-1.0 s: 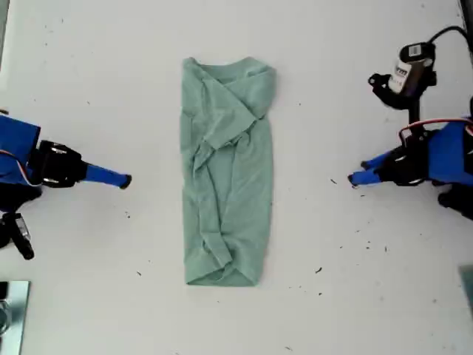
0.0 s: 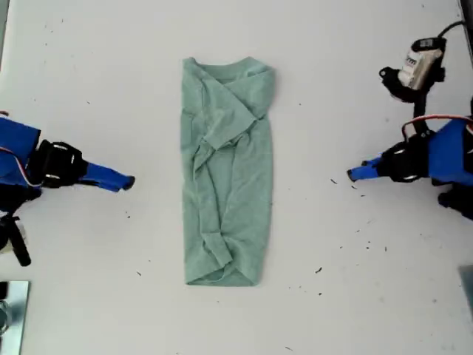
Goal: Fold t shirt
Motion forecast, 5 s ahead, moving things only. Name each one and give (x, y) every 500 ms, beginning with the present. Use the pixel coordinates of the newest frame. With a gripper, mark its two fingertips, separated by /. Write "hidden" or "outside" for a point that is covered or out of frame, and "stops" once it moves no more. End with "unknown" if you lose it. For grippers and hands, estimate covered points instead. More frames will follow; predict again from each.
green t-shirt: (226, 172) (226, 172) (226, 172) (226, 172) (226, 171) (227, 176) (221, 195) (213, 185) (212, 169) (211, 153) (210, 142)
robot's left gripper: (116, 191)/(122, 191) (102, 199)/(103, 199) (120, 273)/(122, 274) (151, 271)/(169, 285) (173, 259)/(193, 271) (191, 253)/(193, 254) (197, 306)/(198, 307) (201, 244)/(202, 244) (195, 131)/(211, 135) (123, 91)/(138, 88) (122, 178)/(127, 176)
robot's right gripper: (365, 163)/(355, 167) (353, 182)/(350, 182) (302, 230)/(297, 231) (278, 242)/(239, 256) (273, 250)/(240, 262) (267, 258)/(260, 261) (251, 284)/(250, 285) (232, 215)/(231, 216) (237, 109)/(218, 114) (306, 61)/(286, 61) (357, 154)/(353, 154)

